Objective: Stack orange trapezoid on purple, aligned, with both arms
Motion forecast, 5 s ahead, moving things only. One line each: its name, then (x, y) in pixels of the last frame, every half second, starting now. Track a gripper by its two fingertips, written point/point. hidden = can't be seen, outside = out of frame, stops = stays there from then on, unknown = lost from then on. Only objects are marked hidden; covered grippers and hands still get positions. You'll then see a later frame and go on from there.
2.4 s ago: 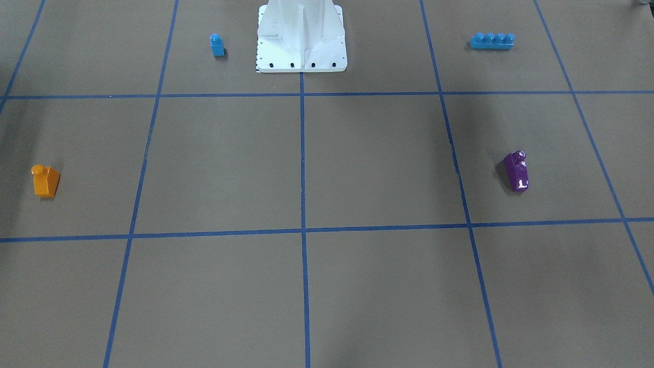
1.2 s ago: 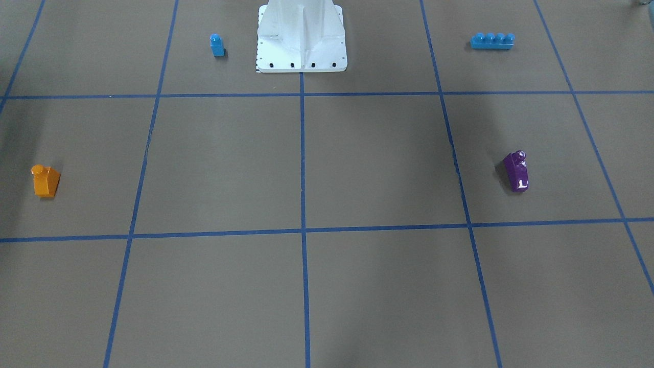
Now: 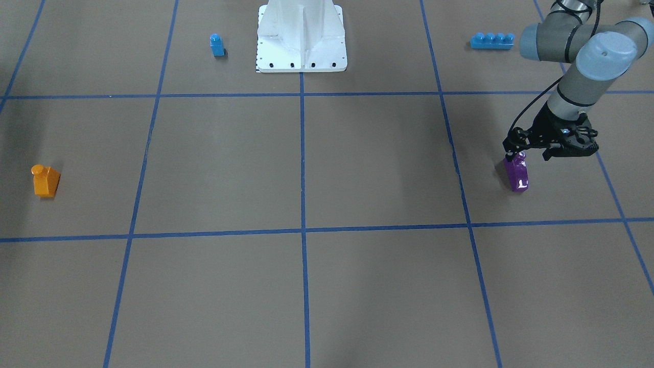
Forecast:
purple block: (517, 172) (517, 172) (517, 172) (505, 165) (451, 160) (370, 169) (331, 180) (296, 190) stops
robot's left gripper: (543, 159)/(509, 160) (537, 164)/(504, 165) (524, 165)/(505, 165) (507, 155)/(494, 154) (452, 152)/(439, 151) (368, 161)/(355, 157) (315, 177)/(303, 171) (305, 188)/(294, 182) (310, 192)/(298, 184) (314, 197)/(284, 179) (320, 195)/(285, 176)

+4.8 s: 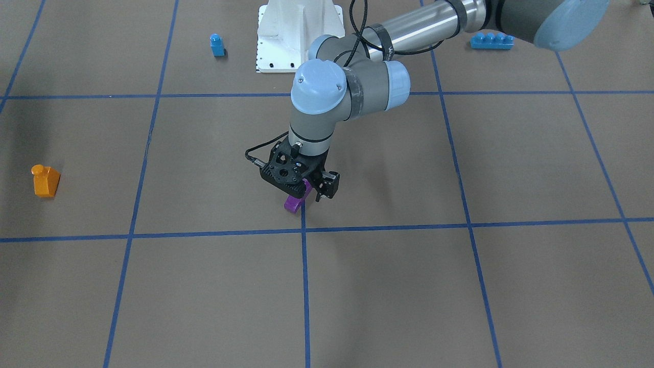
orange trapezoid block: (45, 182) (45, 182) (45, 182) (45, 182) (45, 182) (45, 182) (45, 182) (46, 184) (46, 185) (125, 182) (208, 179)
robot's left gripper: (316, 200)/(283, 180) (333, 182)/(295, 163) (346, 176)/(306, 157) (349, 175)/(309, 156) (352, 175)/(312, 157) (354, 175)/(314, 157) (354, 175)/(315, 157) (354, 175)/(315, 156) (368, 170)/(328, 152) (425, 179)/(384, 162) (544, 191)/(499, 173)
robot's right gripper: outside outside (38, 174)/outside (54, 173)/(15, 173) (60, 175)/(22, 176) (58, 176)/(29, 177) (59, 178)/(30, 178) (55, 179)/(40, 179) (54, 182)/(41, 182) (101, 193)/(85, 192) (221, 186)/(206, 181)

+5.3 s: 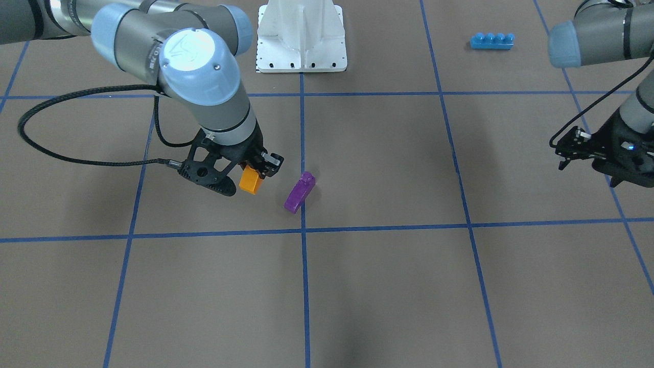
orange trapezoid block: (251, 178) (268, 177) (286, 176) (303, 175) stops
robot's left gripper: (607, 185)/(560, 169) (651, 171)/(604, 159) outside/(611, 155) stops
robot's right gripper: (263, 176)/(248, 170) (291, 167)/(278, 161) (311, 177)/(300, 170) (314, 177)/(303, 169) (311, 177)/(301, 169) stops

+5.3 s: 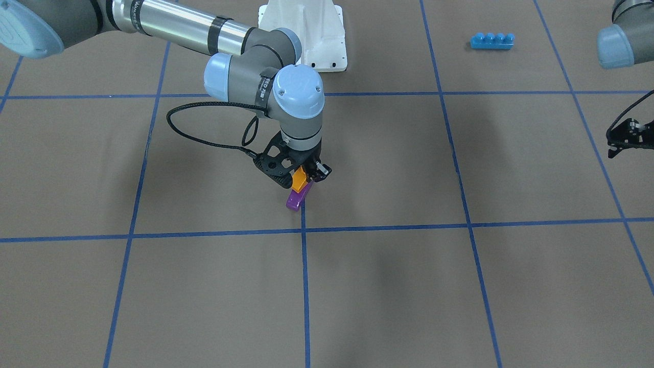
robot's left gripper: outside/(612, 156) outside/(612, 156) outside/(612, 156) outside/(612, 157) outside/(612, 156) outside/(613, 155) outside/(636, 148) outside outside stops
robot's right gripper: (310, 180)/(300, 173) (313, 181)/(303, 173) (314, 181)/(303, 174) (324, 185)/(295, 166) (294, 184)/(259, 166) (170, 193)/(127, 181) (9, 190)/outside outside outside outside outside

